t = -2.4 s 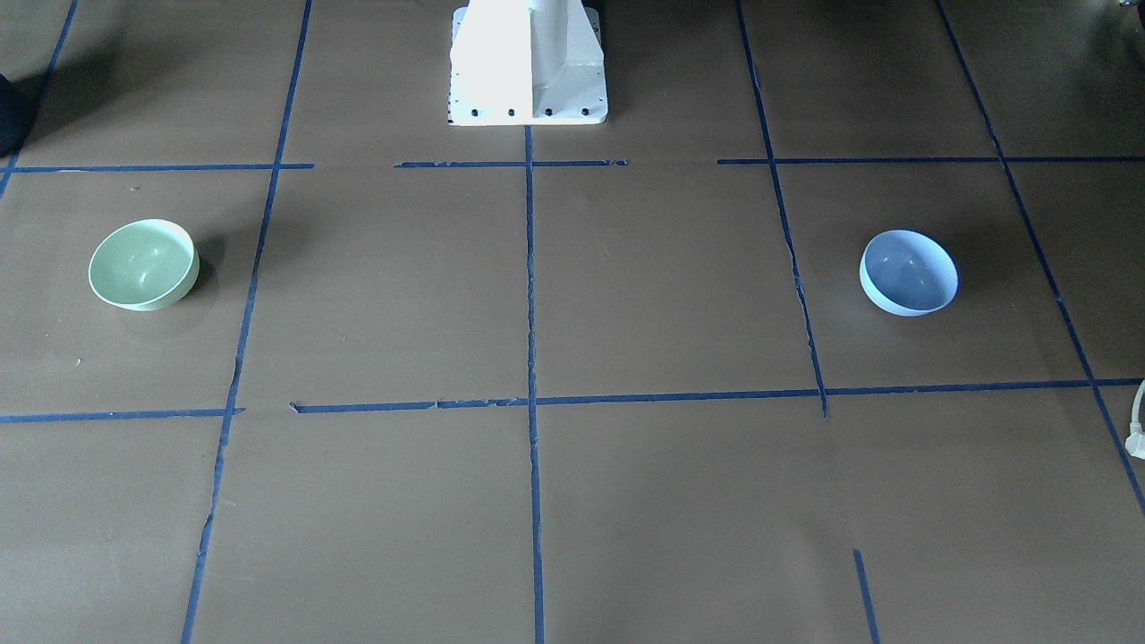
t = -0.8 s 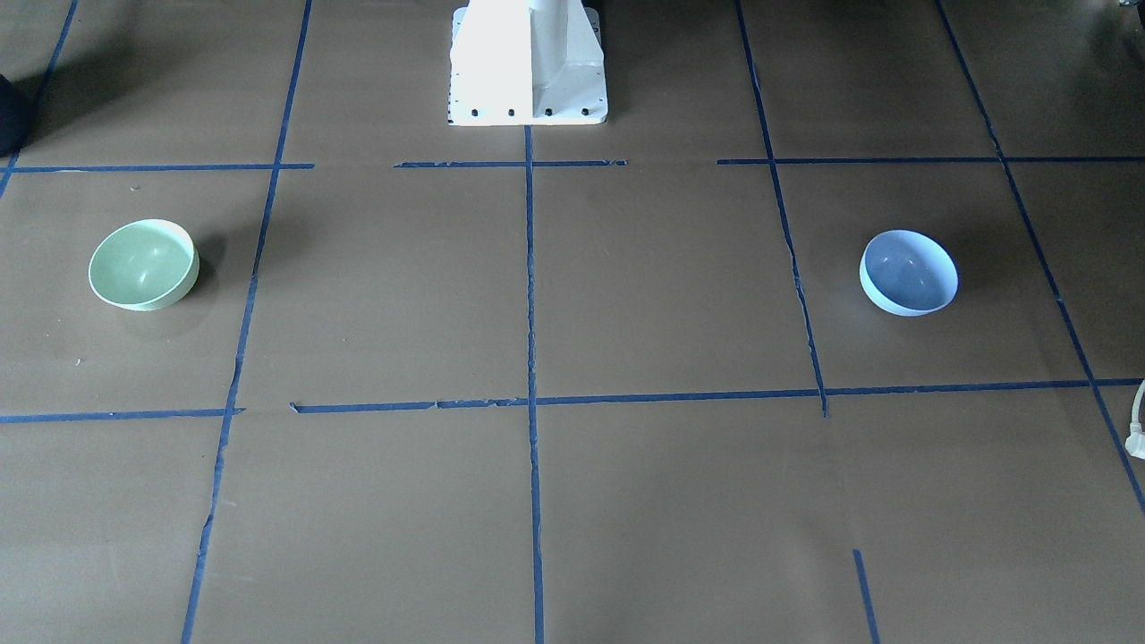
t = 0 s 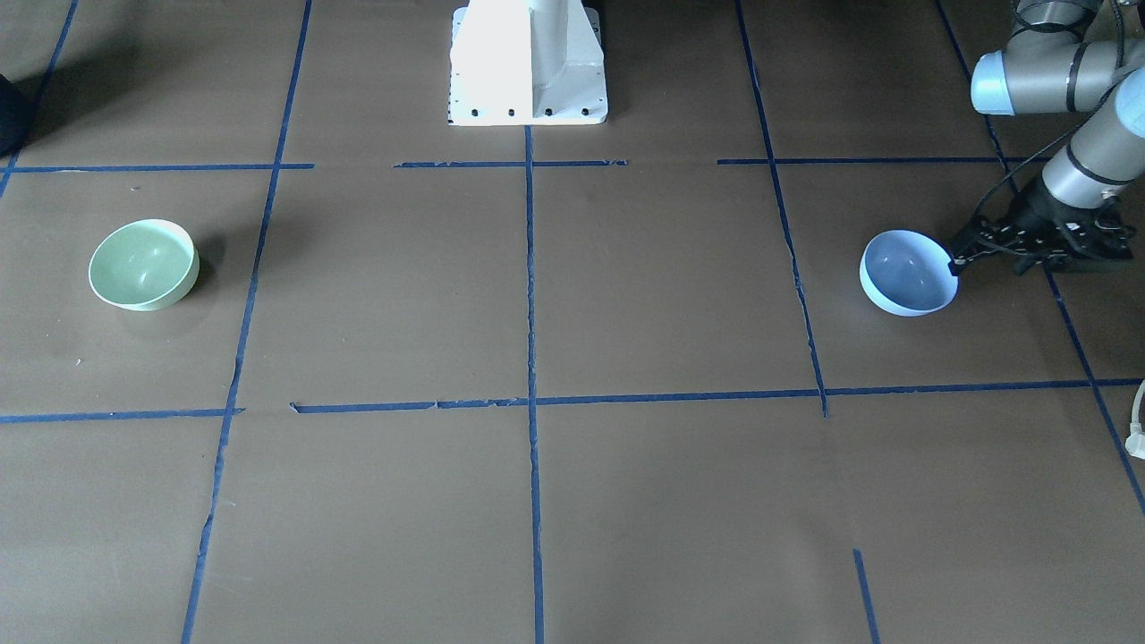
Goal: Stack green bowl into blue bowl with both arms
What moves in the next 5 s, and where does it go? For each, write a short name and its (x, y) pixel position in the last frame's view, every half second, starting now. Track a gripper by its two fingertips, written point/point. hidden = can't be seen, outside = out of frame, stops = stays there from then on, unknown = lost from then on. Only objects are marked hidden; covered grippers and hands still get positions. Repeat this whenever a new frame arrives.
blue bowl: (909, 274) (901, 271) (893, 268) (834, 267) (721, 269) (608, 271) (538, 269) stops
robot's left gripper: (1049, 279)/(985, 279) (1008, 278)/(950, 280) (978, 283)/(964, 283) (924, 274)/(921, 274) (739, 277)/(736, 278) (608, 267)/(605, 268) (589, 264)/(586, 264) (582, 258)/(577, 258) (635, 250)/(588, 255) (909, 270)/(830, 261) outside

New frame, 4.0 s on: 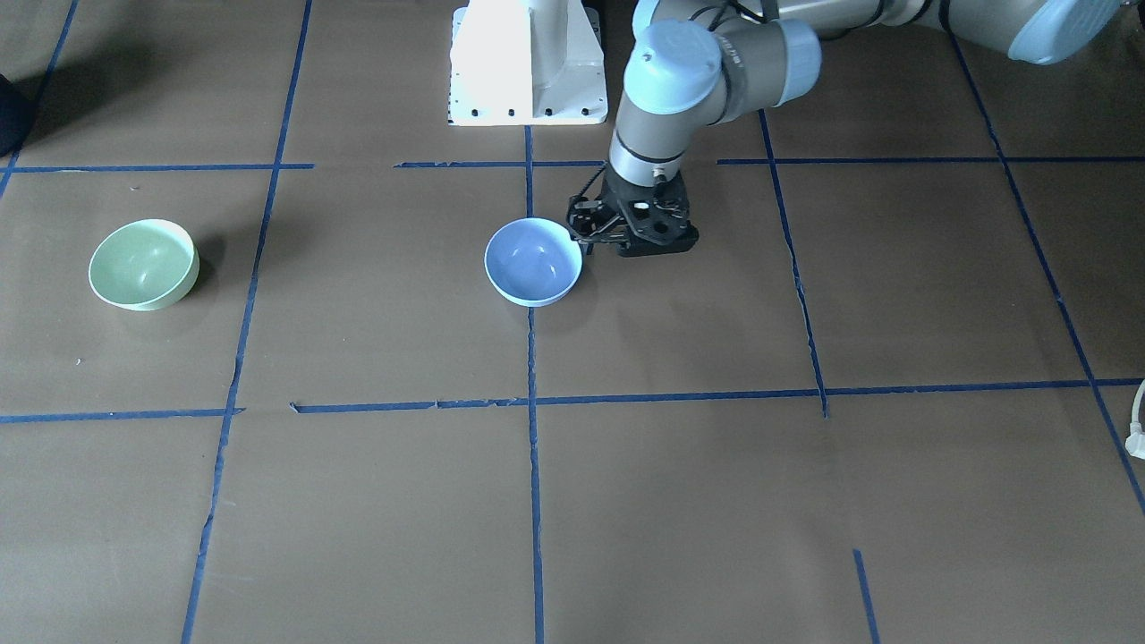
green bowl: (143, 265) (143, 265) (143, 265) (143, 265) (143, 265) (168, 263) (268, 256) (367, 249) (453, 244) (485, 247) (516, 250)
robot's left gripper: (649, 249)/(597, 254) (950, 274)/(869, 263) outside outside outside outside outside outside stops
robot's right gripper: outside outside outside (29, 244)/outside (107, 256)/(45, 262) (126, 274)/(85, 278) (125, 275)/(121, 275) (249, 282)/(246, 282) (425, 242)/(422, 242) (484, 235)/(481, 234) (498, 253)/(495, 252)

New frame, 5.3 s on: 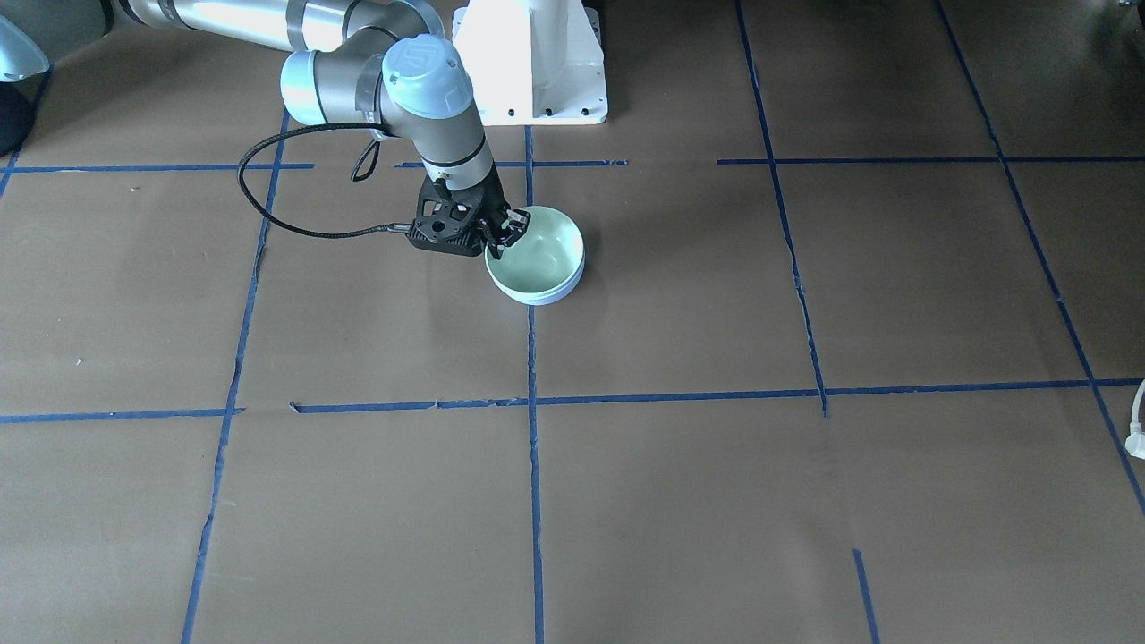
robot's right gripper: (506, 256)/(498, 255) (523, 253)/(474, 246) (421, 288)/(351, 282) (117, 331)/(32, 341) outside outside outside outside stops

